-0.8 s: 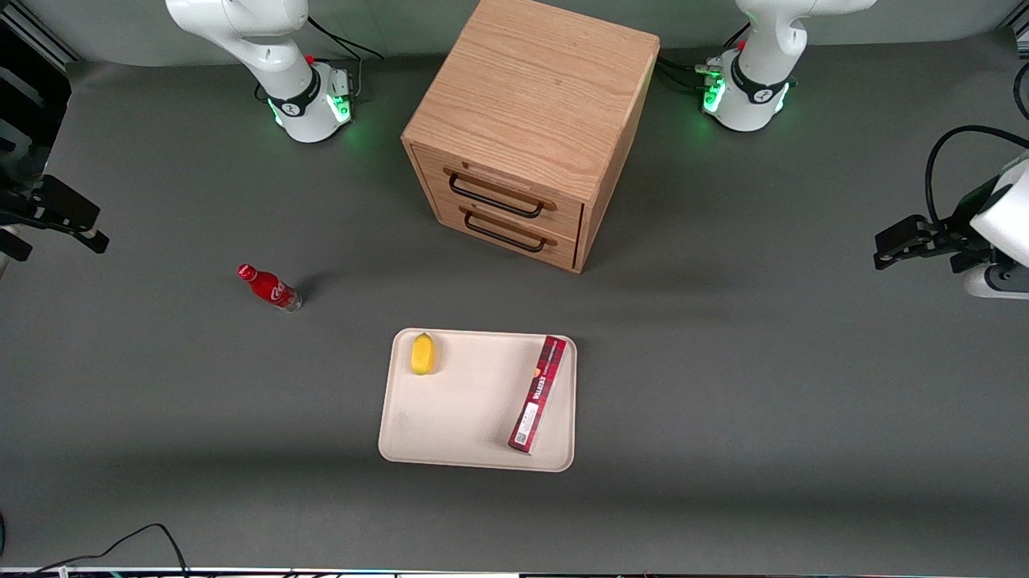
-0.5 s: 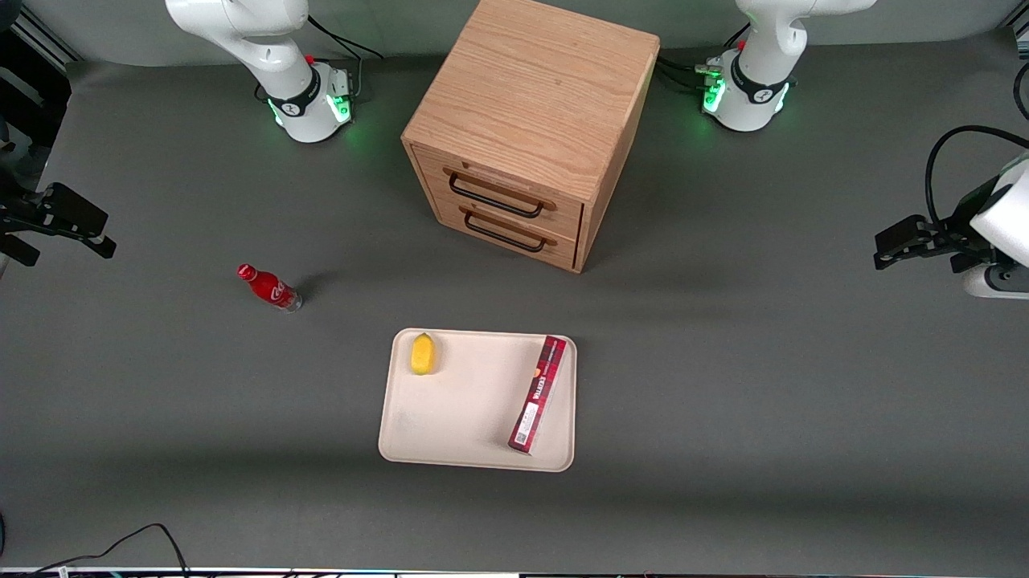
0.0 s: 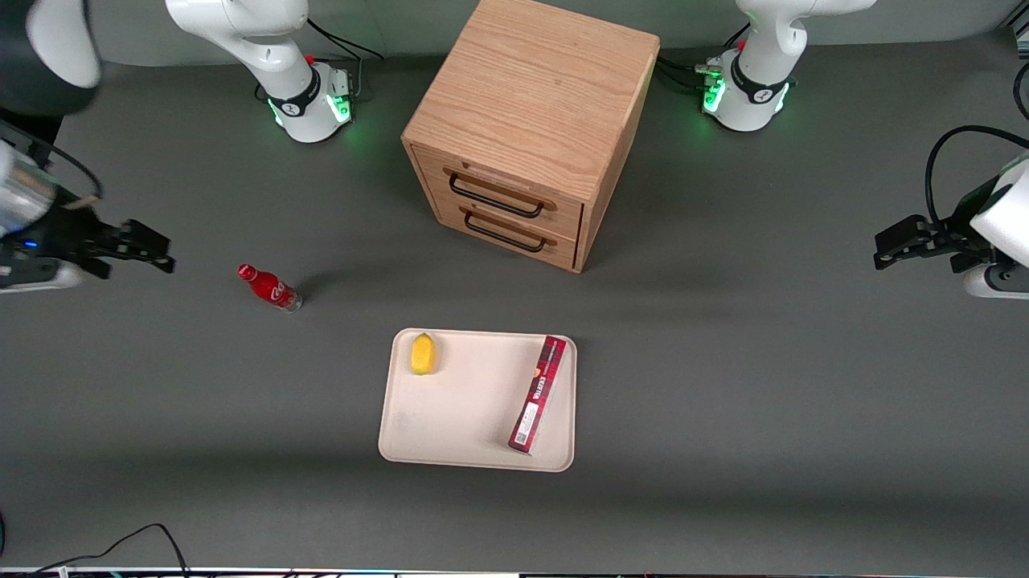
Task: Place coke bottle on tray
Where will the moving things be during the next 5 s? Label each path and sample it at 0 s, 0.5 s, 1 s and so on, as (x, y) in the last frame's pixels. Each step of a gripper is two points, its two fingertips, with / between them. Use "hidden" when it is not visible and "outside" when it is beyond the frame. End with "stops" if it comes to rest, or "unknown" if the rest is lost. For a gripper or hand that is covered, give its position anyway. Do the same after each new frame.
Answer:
red coke bottle: (270, 287) (270, 287) (270, 287) (271, 289) (278, 300) (304, 340) (338, 369) (372, 397) (401, 421) stops
gripper: (110, 274)/(169, 269) (179, 284)/(229, 279) (222, 285)/(258, 282) (238, 279)/(264, 277) (248, 287)/(263, 286) (274, 336)/(292, 335) (342, 393)/(359, 393) (370, 410)/(386, 410) (359, 419)/(391, 419) (197, 359)/(258, 362) (17, 255)/(91, 255)

